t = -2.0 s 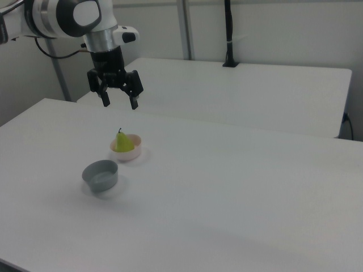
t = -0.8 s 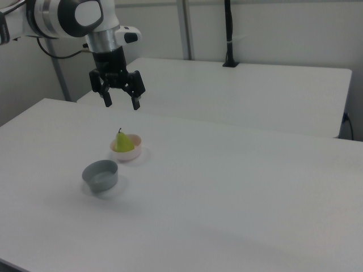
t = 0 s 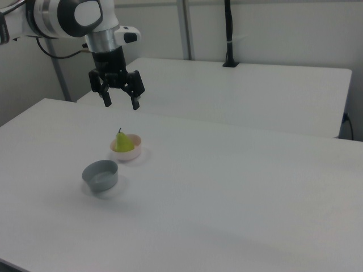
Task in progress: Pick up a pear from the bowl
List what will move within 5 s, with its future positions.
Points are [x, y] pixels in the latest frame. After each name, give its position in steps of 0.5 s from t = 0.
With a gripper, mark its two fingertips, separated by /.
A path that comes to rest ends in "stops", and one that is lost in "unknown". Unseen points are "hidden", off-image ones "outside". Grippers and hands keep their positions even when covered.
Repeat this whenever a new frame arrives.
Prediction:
gripper: [136, 108]/[111, 106] [137, 100]/[113, 98] [129, 106]/[107, 104] [126, 124]/[105, 123] [130, 136]/[109, 135] [131, 141]/[111, 141] [132, 145]/[113, 146] [132, 144]/[116, 144] [133, 143]/[117, 144] [132, 143]/[118, 143] [132, 141]/[120, 142]

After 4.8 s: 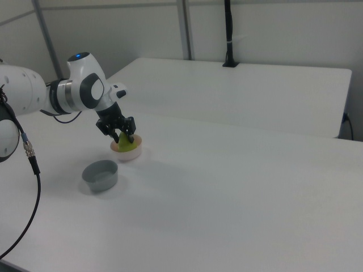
green pear: [126, 143] [124, 136] [122, 129] [131, 124] [155, 124] [179, 138] [187, 146] [190, 153] [191, 155] stops
gripper: [132, 141]/[120, 142] [131, 140]/[120, 141] [129, 134]/[118, 135] [126, 115]/[114, 116] [165, 118]/[152, 119] [190, 132]/[177, 132] [195, 142]/[182, 142] [197, 150]/[184, 150] [199, 150]/[182, 150] [198, 133]/[175, 133] [154, 111]/[131, 111]

